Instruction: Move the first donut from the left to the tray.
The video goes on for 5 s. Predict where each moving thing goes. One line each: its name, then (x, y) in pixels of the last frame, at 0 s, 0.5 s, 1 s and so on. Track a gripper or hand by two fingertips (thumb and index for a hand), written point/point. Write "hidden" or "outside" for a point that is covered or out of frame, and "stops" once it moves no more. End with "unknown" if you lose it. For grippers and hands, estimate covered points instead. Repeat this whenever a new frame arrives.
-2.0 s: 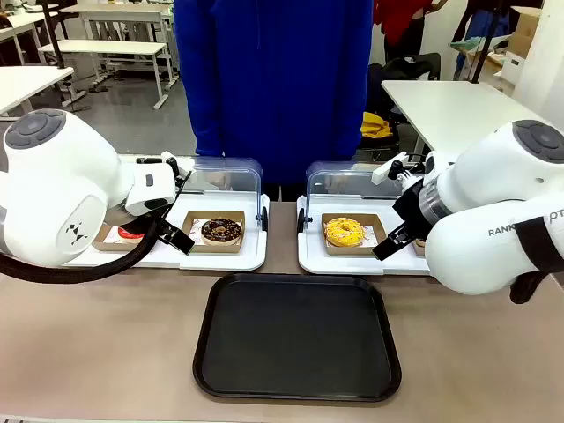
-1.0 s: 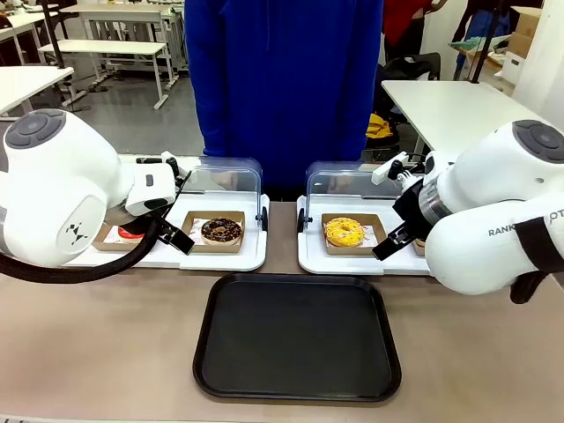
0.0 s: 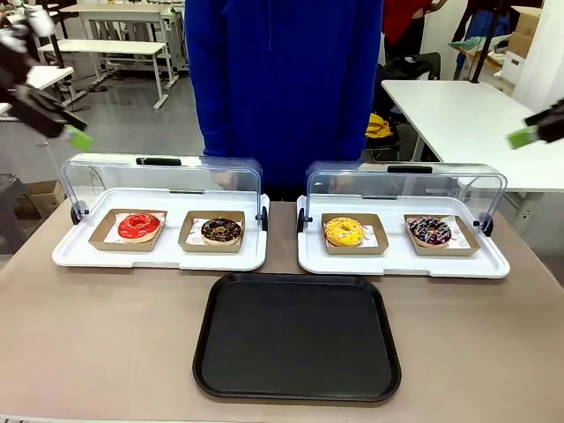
hand on the left: (233, 189)/(227, 199) (233, 189)/(227, 199) (233, 189)/(227, 199) (232, 189)/(226, 199) (232, 189)/(226, 199) (232, 189)/(226, 199) (232, 189)/(226, 199) (152, 128)/(150, 148) (125, 125)/(122, 149) (112, 137)/(106, 161) (113, 136)/(106, 161)
hand on the right: (333, 191)/(339, 201) (333, 191)/(339, 201) (333, 191)/(339, 201) (333, 191)/(339, 201) (332, 191)/(338, 201) (332, 191)/(338, 201) (332, 191)/(338, 201) (331, 191)/(337, 201) (325, 190)/(331, 200) (319, 189)/(324, 199) (318, 188)/(324, 198)
robot's left gripper: (85, 147)/(83, 131) (22, 152)/(32, 134) (34, 154)/(42, 136) stops
robot's right gripper: (534, 127)/(516, 142) outside outside outside stops

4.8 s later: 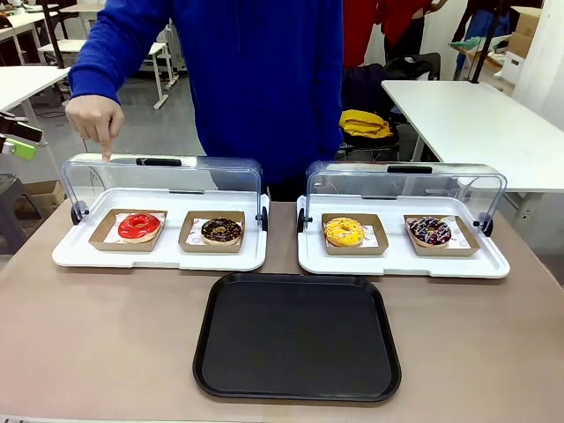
hand on the right: (316, 186)/(321, 197) (323, 191)/(329, 201) (339, 191)/(345, 201) (339, 191)/(345, 201) (339, 191)/(345, 201) (337, 190)/(343, 200) stops
robot's left gripper: (34, 155)/(42, 137) (34, 155)/(42, 137) (44, 168)/(56, 143) (55, 200)/(76, 168) (82, 232)/(96, 197) (93, 248)/(104, 215) (94, 245)/(104, 212) (97, 249)/(106, 217) (98, 255)/(108, 223) (100, 250)/(106, 235) (104, 246)/(105, 244)

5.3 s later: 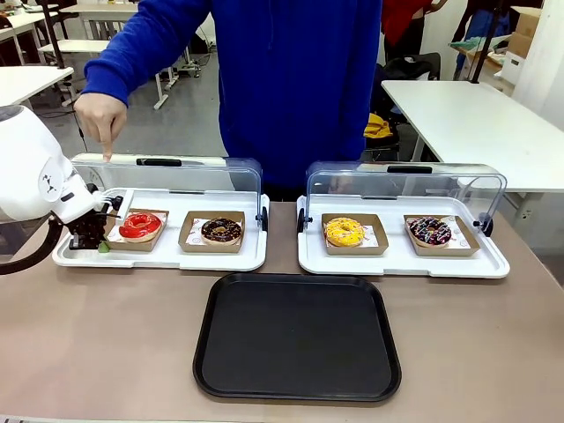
red donut in cardboard box: (132, 229) (130, 228) (131, 217) (132, 206) (132, 195) (183, 209) (232, 227) (251, 245) (273, 268) (284, 301) (293, 317)
hand on the left: (114, 138)/(107, 161) (117, 136)/(109, 153) (156, 154)/(149, 169) (195, 172)/(188, 184) (234, 189)/(227, 199) (234, 189)/(228, 199) (234, 189)/(228, 199) (235, 189)/(229, 199) (235, 189)/(229, 199) outside (235, 189)/(229, 199)
robot's left gripper: (103, 250)/(105, 245) (103, 250)/(103, 249) (102, 250)/(102, 249) (107, 240)/(107, 239) (108, 219)/(108, 218) (143, 237)/(143, 236) (196, 255)/(197, 254) (193, 254)/(194, 253) (238, 296)/(238, 295) (256, 333)/(256, 332) (265, 351)/(265, 350)

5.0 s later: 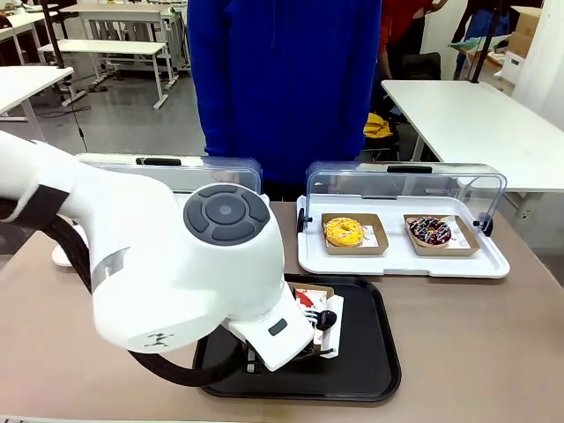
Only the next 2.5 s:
red donut in cardboard box: (293, 317) (296, 328) stops
robot's left gripper: (265, 351)/(265, 350) (268, 366)/(269, 365) (269, 392)/(274, 345) (270, 377)/(273, 325) (260, 346)/(263, 294) (258, 346)/(261, 294)

